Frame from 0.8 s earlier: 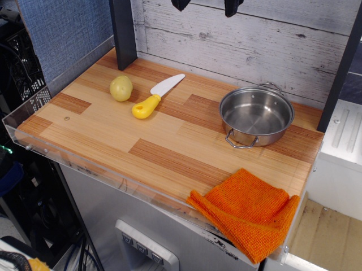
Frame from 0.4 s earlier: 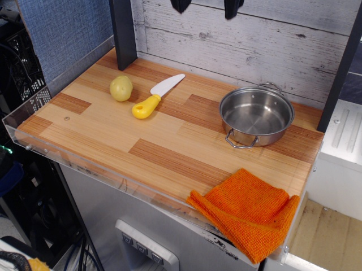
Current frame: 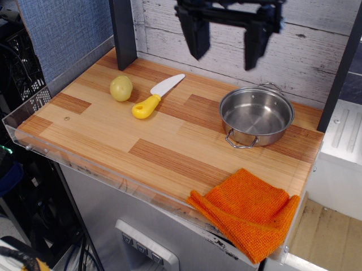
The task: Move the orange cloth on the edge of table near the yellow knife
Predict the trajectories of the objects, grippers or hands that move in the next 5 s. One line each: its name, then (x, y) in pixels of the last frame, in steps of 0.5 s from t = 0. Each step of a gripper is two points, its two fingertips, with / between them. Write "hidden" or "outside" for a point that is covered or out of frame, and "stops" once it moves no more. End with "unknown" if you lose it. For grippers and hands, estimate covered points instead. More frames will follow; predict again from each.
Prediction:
orange cloth: (247, 213) (247, 213) (247, 213) (247, 213) (247, 213) (246, 211) (246, 211) (228, 202) (160, 171) (115, 147) (100, 139)
black robot gripper: (199, 59)/(249, 70) (221, 135)/(278, 154) (230, 174)/(283, 196) (226, 187)/(276, 210) (223, 196)/(273, 221) (223, 206)/(272, 234) (225, 209)/(273, 237) (206, 199)/(252, 222) (137, 170)/(181, 184) (89, 146)/(132, 151) (73, 134)/(114, 138)

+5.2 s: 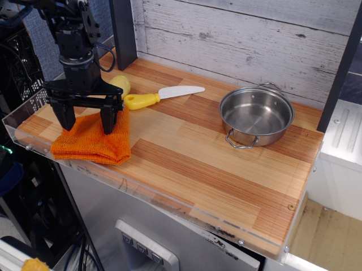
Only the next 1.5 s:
black robot gripper: (68, 130)/(108, 134) (78, 90)/(119, 91) (93, 69)/(132, 72) (97, 46)/(136, 51)

